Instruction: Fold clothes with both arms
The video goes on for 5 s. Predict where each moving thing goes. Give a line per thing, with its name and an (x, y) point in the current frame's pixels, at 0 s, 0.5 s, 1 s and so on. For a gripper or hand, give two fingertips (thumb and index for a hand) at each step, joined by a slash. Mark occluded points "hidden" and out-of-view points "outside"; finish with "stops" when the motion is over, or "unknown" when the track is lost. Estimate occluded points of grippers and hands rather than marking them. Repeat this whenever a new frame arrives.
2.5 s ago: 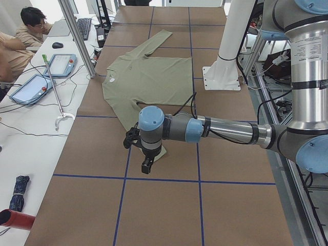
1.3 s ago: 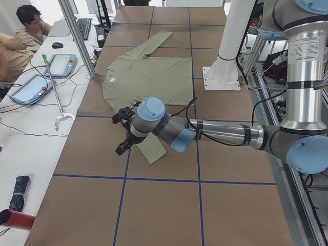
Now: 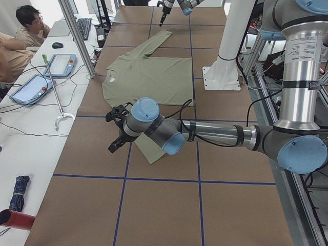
human hand (long-sleeved person) on the left: outside outside outside (54, 37)/(57, 39) (57, 41)/(61, 43) stops
human hand (long-sleeved person) on the right: outside outside outside (63, 15)/(67, 14) (71, 15)/(76, 14) (75, 17)/(79, 16) (76, 19)/(81, 18) stops
robot's left gripper: (113, 150)/(128, 138) (114, 150)/(128, 139) (114, 151)/(128, 139) (114, 151)/(129, 140) (114, 152)/(129, 140) (114, 152)/(129, 140) (114, 152)/(129, 140) (115, 152)/(129, 140) (115, 153)/(129, 141) (115, 156)/(129, 144) (116, 160)/(130, 147)
robot's right gripper: (160, 27)/(162, 25) (162, 30)/(163, 28) (162, 31)/(163, 29) (163, 31)/(163, 29) (163, 32)/(163, 30) (163, 31)/(163, 31) (160, 27)/(160, 27) (153, 20)/(153, 20) (143, 23)/(143, 23) (128, 46)/(129, 45) (130, 63)/(130, 63)

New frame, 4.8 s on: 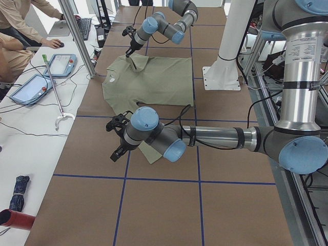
robot's left gripper: (116, 158)/(129, 145) (116, 161)/(130, 148) (117, 163)/(130, 150) (114, 160)/(128, 147) (119, 144)/(132, 133) (139, 140)/(149, 129) (152, 149)/(162, 139) (157, 154)/(166, 145) (158, 155)/(165, 148) stops
robot's right gripper: (127, 57)/(127, 56) (131, 68)/(131, 68) (128, 71)/(130, 70) (122, 70)/(127, 64) (122, 53)/(126, 46) (128, 27)/(130, 22) (141, 12)/(141, 8) (143, 11)/(143, 7) stops

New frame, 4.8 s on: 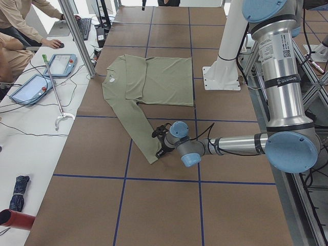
olive green long-sleeve shirt: (145, 88) (145, 88) (145, 87) (145, 85) (145, 82) (146, 81) stops
robot's left gripper: (159, 157)/(166, 151) (161, 152)/(162, 151) (157, 140)/(157, 139) (132, 106)/(132, 106) (122, 66)/(122, 66) (126, 55)/(126, 54) (142, 52)/(142, 52) (147, 51)/(148, 50) (138, 59)/(145, 53) (125, 72)/(135, 66) (114, 90)/(126, 83)
robot's right gripper: (143, 11)/(143, 7) (143, 11)/(143, 7) (144, 11)/(144, 7) (146, 12)/(146, 8) (146, 12)/(146, 7) (146, 12)/(146, 7) (146, 12)/(146, 7) (146, 12)/(146, 7) (145, 14)/(144, 10) (142, 30)/(140, 25) (141, 54)/(139, 47)

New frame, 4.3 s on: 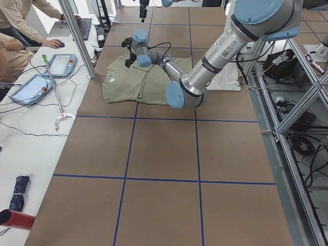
robot's left gripper: (129, 68)/(137, 61) (116, 84)/(127, 78) (112, 94)/(124, 88) stops
robot's right gripper: (143, 23)/(141, 19) (141, 46)/(139, 39) (144, 64)/(141, 57) (146, 71)/(144, 64) (146, 72)/(144, 66) (146, 73)/(145, 67) (146, 72)/(145, 69) (146, 70)/(146, 70) (142, 64)/(142, 64) (139, 56)/(139, 56) (139, 55)/(139, 55)

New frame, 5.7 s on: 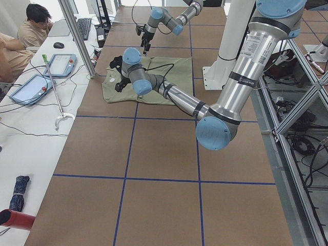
silver laptop: (59, 29) (59, 29) (59, 29) (59, 29) (59, 29) (59, 28) (59, 27) (54, 22) hidden hidden hidden
robot's left gripper: (121, 91)/(131, 83) (146, 91)/(152, 79) (158, 91)/(160, 79) (167, 90)/(168, 80) (180, 98)/(181, 89) (190, 104)/(190, 97) (192, 105)/(191, 99) (192, 107)/(191, 100) (192, 106)/(191, 100) (192, 105)/(191, 101) (191, 101)/(191, 101)
robot's right gripper: (144, 54)/(142, 47) (154, 43)/(154, 39) (161, 40)/(163, 37) (165, 40)/(169, 38) (172, 45)/(176, 43) (180, 50)/(184, 49) (182, 52)/(186, 50) (182, 52)/(186, 50) (182, 51)/(186, 50) (183, 52)/(186, 50) (186, 54)/(190, 52)

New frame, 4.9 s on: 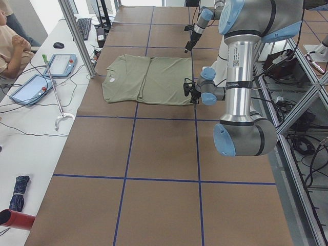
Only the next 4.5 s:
olive green long-sleeve shirt: (148, 80) (148, 80) (148, 79) (148, 79) (148, 79) (148, 79) (148, 79) (152, 78) (161, 77) (169, 76)
human hand (short-sleeved person): (14, 38)/(18, 36) (33, 40)/(37, 40) (52, 42)/(57, 44) (58, 42)/(62, 44) stops
robot's left gripper: (191, 102)/(191, 102) (191, 97)/(191, 97) (192, 96)/(192, 96) (192, 95)/(192, 95) (193, 94)/(193, 94) (194, 94)/(194, 94) (195, 93)/(195, 93) (195, 92)/(195, 92) (201, 79)/(201, 79) (214, 62)/(214, 62)
robot's right gripper: (185, 53)/(189, 51) (190, 56)/(194, 54) (191, 58)/(195, 56) (189, 58)/(192, 56) (188, 59)/(191, 56) (188, 60)/(190, 58) (187, 60)/(189, 59) (188, 58)/(188, 58) (192, 47)/(192, 47) (199, 34)/(199, 34)

